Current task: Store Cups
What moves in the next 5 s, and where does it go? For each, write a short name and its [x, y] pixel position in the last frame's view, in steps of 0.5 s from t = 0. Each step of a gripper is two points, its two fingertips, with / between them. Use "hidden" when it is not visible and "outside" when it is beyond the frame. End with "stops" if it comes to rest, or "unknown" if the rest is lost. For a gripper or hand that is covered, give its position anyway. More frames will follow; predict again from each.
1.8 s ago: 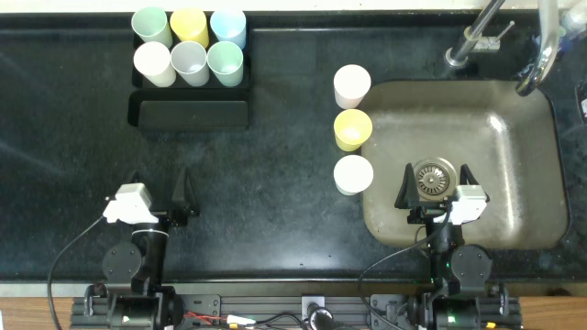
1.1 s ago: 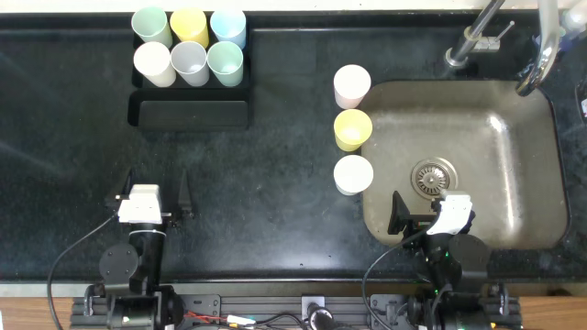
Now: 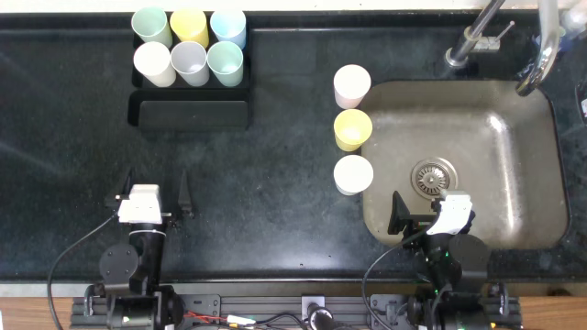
left gripper: [130, 168]/[184, 169] [128, 169]/[182, 169] [158, 147]/[210, 150] [251, 111]/[293, 118] [284, 96]/[323, 105] [301, 86]/[339, 97] [319, 76]/[356, 88] [317, 80]/[352, 93] [317, 81]/[350, 93] [321, 82]/[346, 92] [327, 82]/[339, 87]

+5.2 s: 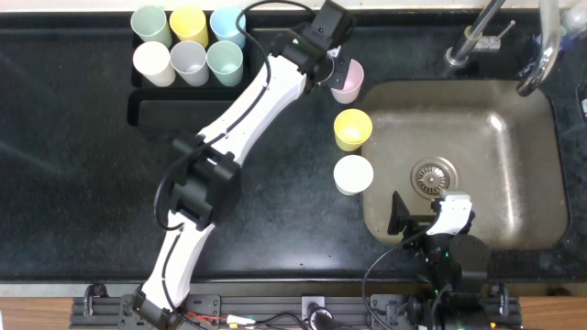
pink cup: [345, 81] [182, 59] [146, 97] [131, 84] [133, 83] [137, 87] [142, 91] [140, 93] [138, 92] [140, 91] [145, 95]
left gripper: [328, 82]/[336, 85] [158, 64]/[169, 63] [127, 96]/[137, 92] [117, 85]/[127, 81] [120, 84]/[129, 80] [124, 88]/[133, 83] [129, 92]/[138, 87] [128, 93]/[137, 89] [126, 93]/[136, 88] [128, 92]/[138, 87] [133, 96]/[142, 92]

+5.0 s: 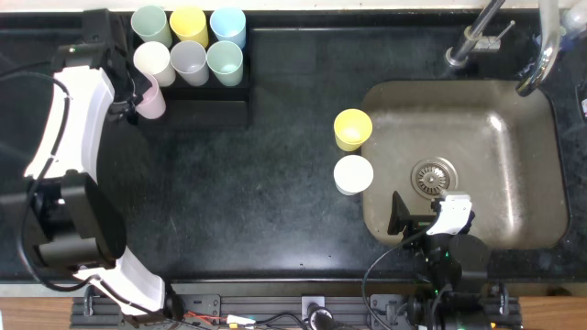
yellow cup: [352, 129] [352, 129] [352, 129] [352, 129] [352, 129] [352, 129] [352, 129] [352, 129] [352, 129] [351, 130] [327, 125]
left gripper: [133, 96]/[142, 92] [137, 101]/[146, 96] [129, 108]/[152, 98] [131, 111]/[172, 93] [220, 122]/[270, 114] [295, 133]/[340, 135] [309, 135]/[351, 135] [308, 136]/[349, 136] [311, 137]/[349, 137] [318, 135]/[350, 135] [311, 129]/[321, 129]

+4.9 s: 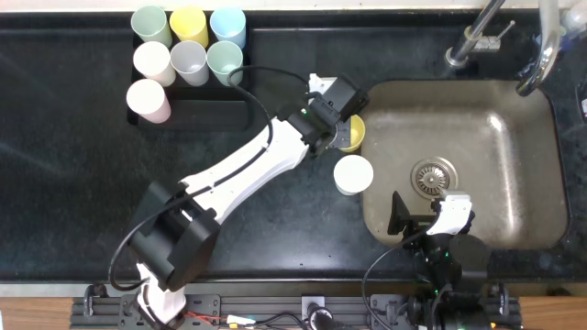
yellow cup: [347, 131] [249, 103] [183, 90] [178, 93] [183, 92] [184, 94] [184, 98] stops
left gripper: [330, 135]/[340, 135] [234, 107]/[245, 106] [170, 94]/[179, 90] [166, 96]/[175, 91] [171, 94]/[180, 90] [172, 97]/[182, 93] [170, 101]/[183, 95] [161, 103]/[184, 92] [144, 105]/[181, 86] [131, 111]/[178, 86] [129, 129]/[181, 114]

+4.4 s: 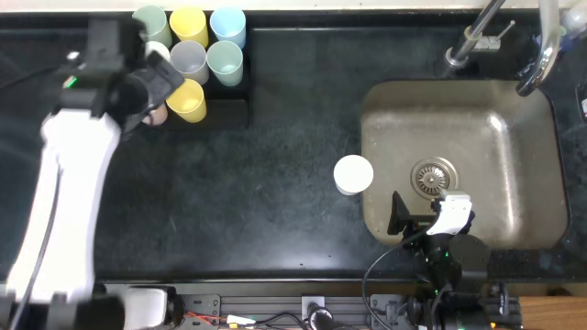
left gripper: [131, 107]/[178, 81] [130, 125]/[180, 109] [128, 143]/[182, 137] [127, 160]/[184, 165] [140, 164]/[194, 168] [143, 170]/[195, 172] [141, 171]/[193, 173] stops

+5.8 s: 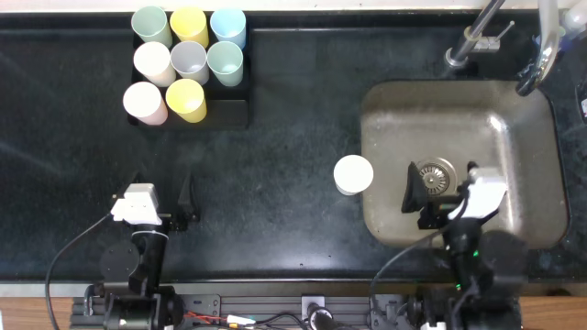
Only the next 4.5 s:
white cup: [353, 175] [353, 175] [353, 175] [353, 175] [353, 175] [353, 175] [349, 172] [329, 149] [296, 106] [245, 112]
right gripper: [412, 162]/[471, 162] [391, 174]/[449, 174] [376, 182]/[423, 173] [369, 179]/[413, 170] [362, 176]/[403, 167] [358, 173]/[390, 165] [361, 168]/[370, 166] [341, 149]/[348, 146] [309, 107]/[317, 103] [250, 105]/[258, 101]

